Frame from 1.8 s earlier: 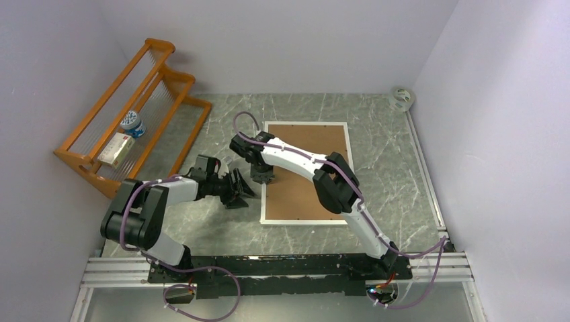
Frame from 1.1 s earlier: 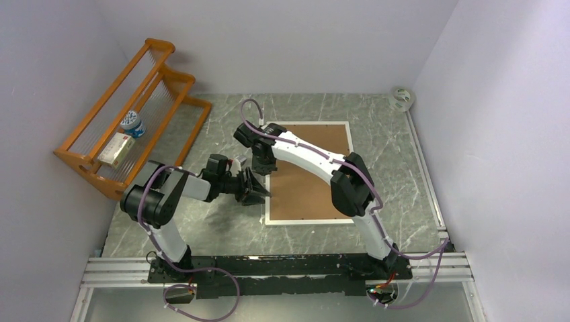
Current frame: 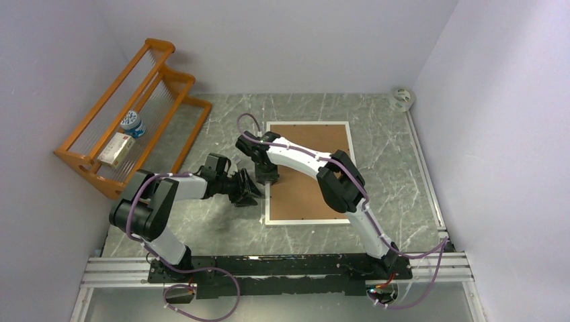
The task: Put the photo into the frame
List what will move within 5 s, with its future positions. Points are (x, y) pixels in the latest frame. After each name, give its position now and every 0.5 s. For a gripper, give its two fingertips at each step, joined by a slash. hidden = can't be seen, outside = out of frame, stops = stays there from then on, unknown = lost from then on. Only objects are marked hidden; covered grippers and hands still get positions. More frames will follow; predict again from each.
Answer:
white picture frame: (311, 171) (311, 171) (311, 171) (309, 168) (309, 166) (289, 152) (267, 136) (243, 126) (228, 121) (234, 122) (242, 125)
robot's left gripper: (257, 203)/(264, 197) (258, 203)/(266, 196) (261, 202)/(268, 195) (265, 201)/(271, 195) (270, 192)/(271, 191) (256, 169)/(258, 167) (232, 138)/(234, 138) (215, 130)/(218, 129) (203, 112)/(207, 113) (218, 123)/(221, 125) (228, 128)/(231, 131)
robot's right gripper: (266, 184)/(273, 183) (267, 183)/(271, 183) (267, 183)/(270, 183) (263, 179)/(267, 179) (260, 170)/(269, 170) (275, 135)/(292, 139) (300, 121)/(319, 130) (307, 127)/(324, 135) (304, 124)/(320, 133) (292, 112)/(308, 124) (268, 92)/(284, 107)

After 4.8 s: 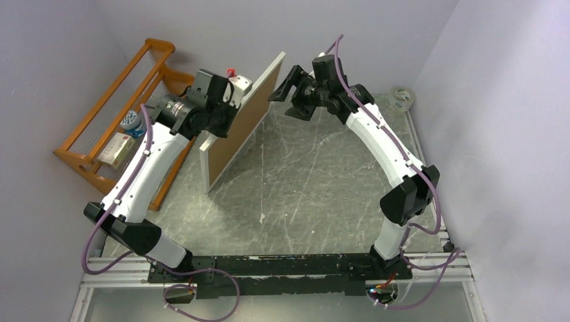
white picture frame: (240, 123) (247, 128) (251, 133) (258, 136) (270, 153) (273, 166) (273, 170) (279, 174) (279, 179) stops
robot's left gripper: (225, 126)/(228, 128) (236, 133)/(239, 135) (242, 137)/(245, 140) (249, 148)/(263, 161) (270, 144)/(288, 157) (241, 149)/(262, 151) (225, 171)/(244, 166) (222, 180)/(241, 171) (218, 183)/(237, 174) (212, 221)/(233, 208) (225, 223)/(243, 208)
robot's right gripper: (270, 98)/(286, 112) (266, 88)/(281, 104) (274, 90)/(284, 101) (284, 105)/(287, 109) (307, 129)/(310, 132) (313, 150)/(315, 152) (316, 149)/(318, 152) (322, 156)/(329, 163) (329, 161)/(343, 172) (333, 125)/(348, 135) (319, 127)/(333, 134)

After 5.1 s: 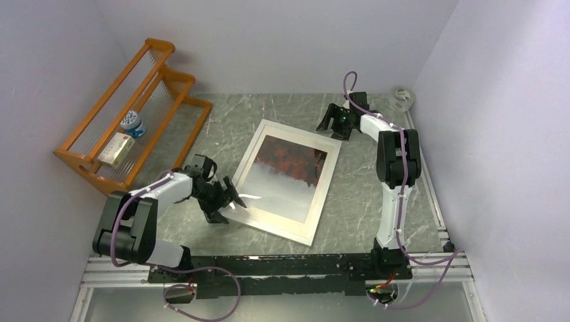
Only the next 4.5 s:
robot's left gripper: (228, 221)/(245, 206) (228, 190)/(243, 176) (231, 145)/(245, 135) (234, 132)/(249, 125) (214, 145)/(233, 136) (215, 199)/(234, 187) (224, 200)/(240, 188) (231, 176)/(246, 165) (239, 151)/(252, 141) (214, 148)/(233, 138)
robot's right gripper: (317, 130)/(331, 137) (331, 146)/(346, 155) (331, 167)/(345, 177) (321, 186)/(338, 195) (319, 136)/(336, 143) (301, 128)/(317, 132) (301, 139)/(315, 144) (318, 153)/(331, 160) (317, 172)/(328, 179) (338, 146)/(360, 158)

